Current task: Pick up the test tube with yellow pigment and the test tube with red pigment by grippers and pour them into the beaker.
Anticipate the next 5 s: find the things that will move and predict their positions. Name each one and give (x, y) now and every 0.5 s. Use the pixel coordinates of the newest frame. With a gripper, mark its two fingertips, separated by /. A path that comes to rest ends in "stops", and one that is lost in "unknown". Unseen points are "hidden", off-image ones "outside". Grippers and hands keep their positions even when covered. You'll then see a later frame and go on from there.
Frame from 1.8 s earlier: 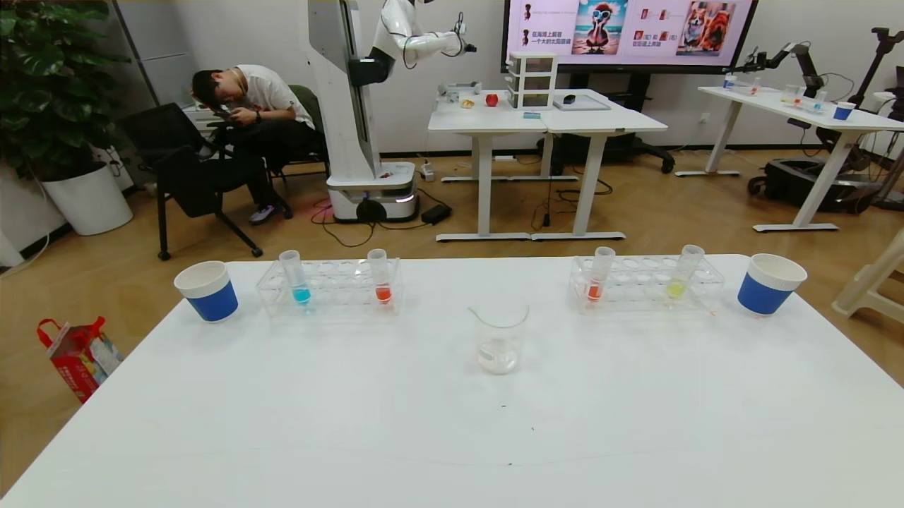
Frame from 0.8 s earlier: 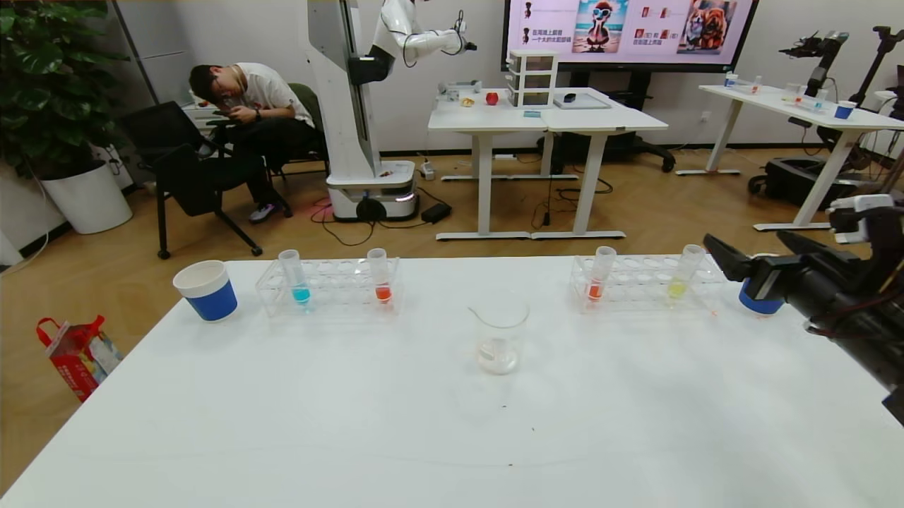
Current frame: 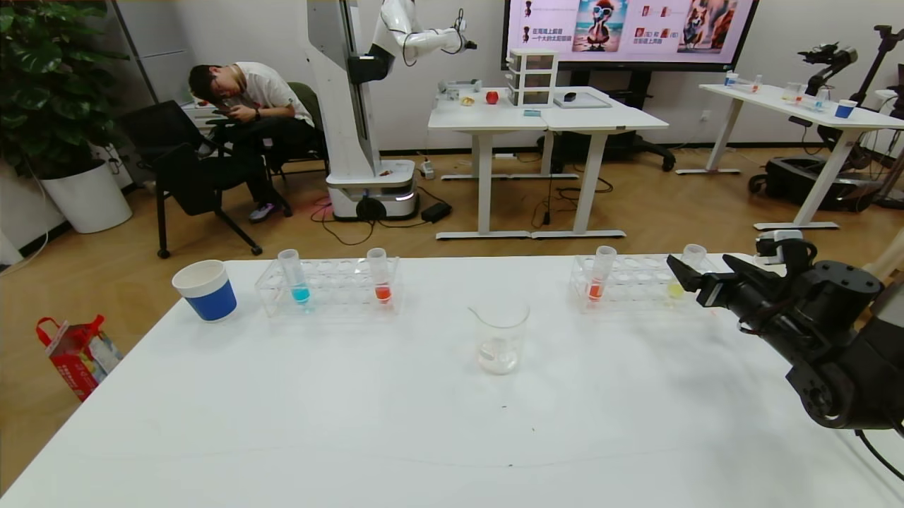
test tube with yellow pigment: (684, 275) (685, 275) (686, 274) (687, 272) (697, 241) (690, 219) (624, 195) (562, 191) (538, 217) (526, 233) (515, 247)
robot's right gripper: (675, 252)/(726, 254) (663, 249)/(711, 249) (679, 250)/(690, 250) (679, 245)/(692, 245) (695, 211)/(708, 210) (684, 194)/(698, 192) (613, 165)/(627, 159) (542, 172)/(555, 160) (513, 209)/(522, 193) (499, 226)/(506, 208) (493, 250)/(498, 233)

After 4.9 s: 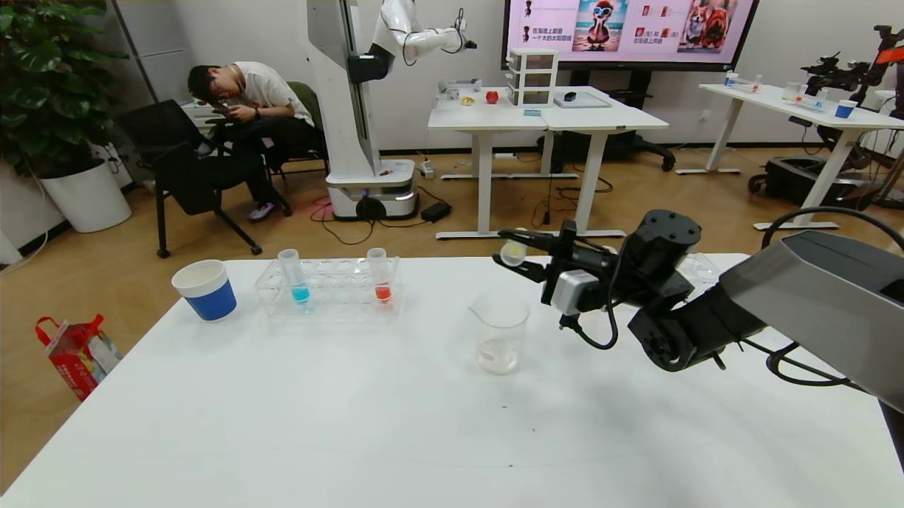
test tube with yellow pigment: (516, 247) (511, 247) (514, 246) (513, 247) (512, 248) (512, 248) (518, 248) (559, 230) (624, 199) (735, 202) (836, 210)
robot's right gripper: (494, 248)/(499, 230) (490, 249)/(493, 233) (494, 250)/(496, 235) (494, 247)/(496, 233) (490, 252)/(490, 238) (490, 256)/(489, 244) (493, 265)/(492, 251) (532, 200)/(538, 180) (613, 166)/(628, 157) (717, 170)/(732, 171) (826, 179)/(843, 181)

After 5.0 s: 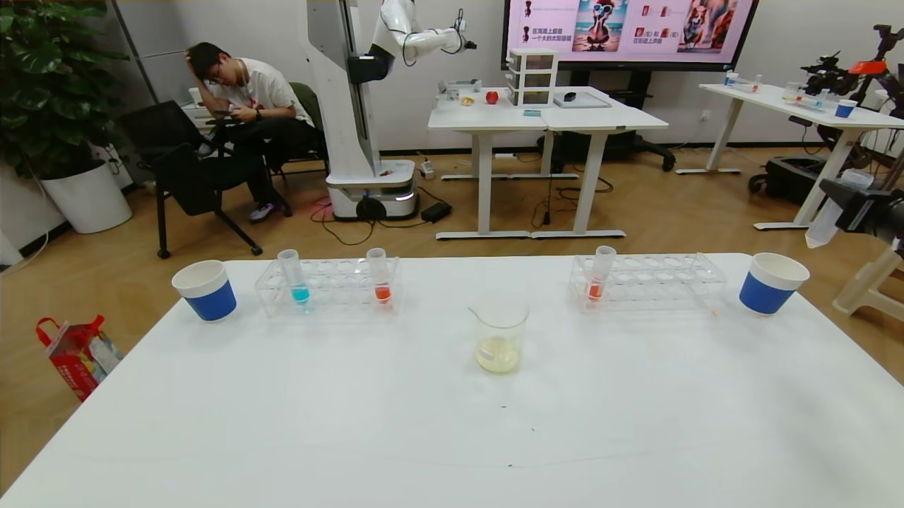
test tube with yellow pigment: (836, 210) (814, 225) (785, 237) (771, 269) (766, 280) stops
robot's right gripper: (826, 179)/(843, 181) (805, 198)/(821, 199) (779, 211)/(794, 212) (767, 222)/(792, 223) (747, 215)/(801, 216) (683, 171)/(738, 171) (693, 133)/(757, 131) (887, 56)/outside outside outside outside

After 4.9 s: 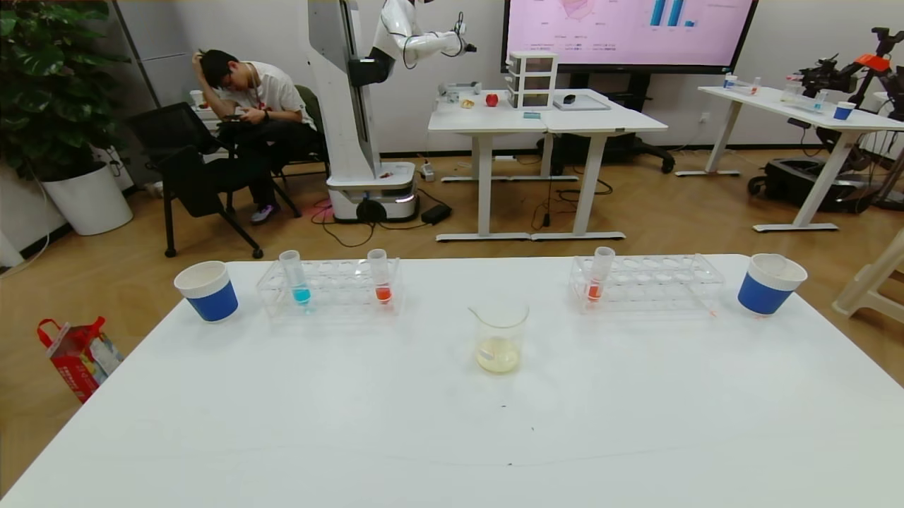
test tube with red pigment: (380, 278) (380, 278) (380, 278) (380, 278) (380, 278) (380, 278) (380, 278) (380, 278) (380, 277) (382, 270) (384, 250)
robot's left gripper: outside outside outside outside/(93, 280) (202, 220)/(288, 214) (323, 252)/(392, 250) (348, 279)/(411, 279) (358, 260)/(415, 260) (374, 259)/(404, 258) (381, 256)/(397, 255) (381, 232)/(397, 232)

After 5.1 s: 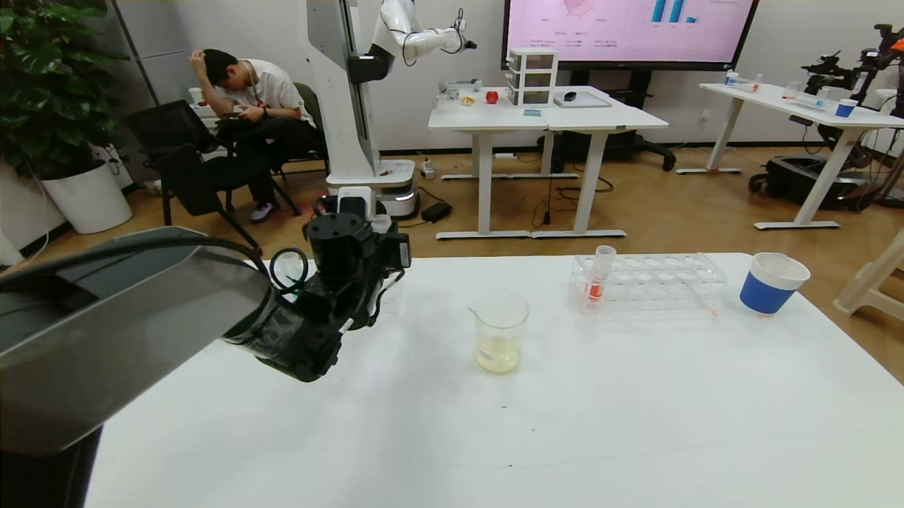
test tube with red pigment: (384, 247) (388, 234) (405, 236) (435, 240) (464, 241) (484, 238) (487, 241) stops
robot's left gripper: (381, 226)/(397, 226) (377, 207)/(394, 207) (420, 206)/(435, 210) (466, 212)/(479, 225) (489, 224)/(497, 242) (512, 228)/(515, 247) (512, 236)/(513, 254) (519, 246)/(518, 261) (519, 249)/(516, 263) stops

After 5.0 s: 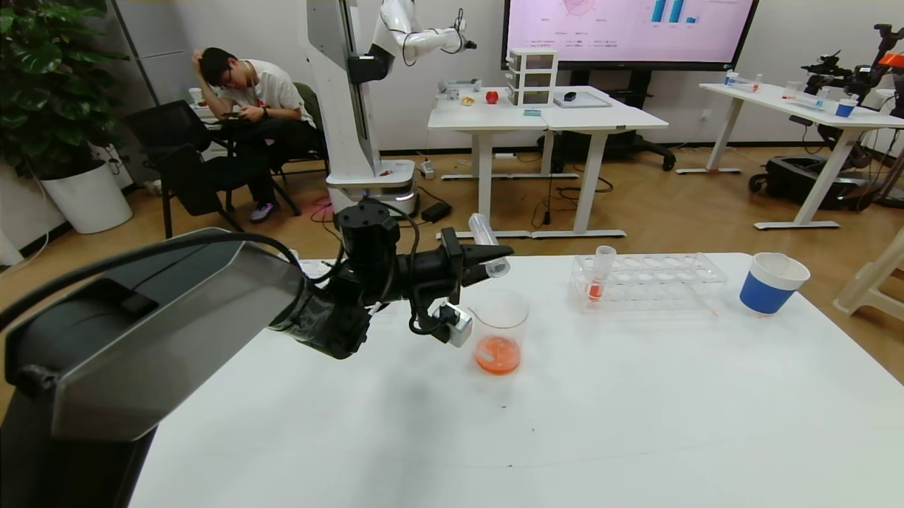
test tube with red pigment: (489, 246) (458, 230) (427, 231) (341, 218) (256, 206) (193, 210) (188, 238) (200, 264) (209, 286) stops
robot's left gripper: (518, 254)/(515, 266) (473, 196)/(483, 211) (419, 206)/(435, 209) (391, 190)/(408, 189) (270, 177)/(288, 175) (168, 186)/(187, 182) (174, 210)/(191, 206) (189, 241)/(205, 237) (166, 249)/(227, 233) (199, 214)/(261, 201) (187, 164)/(260, 152)

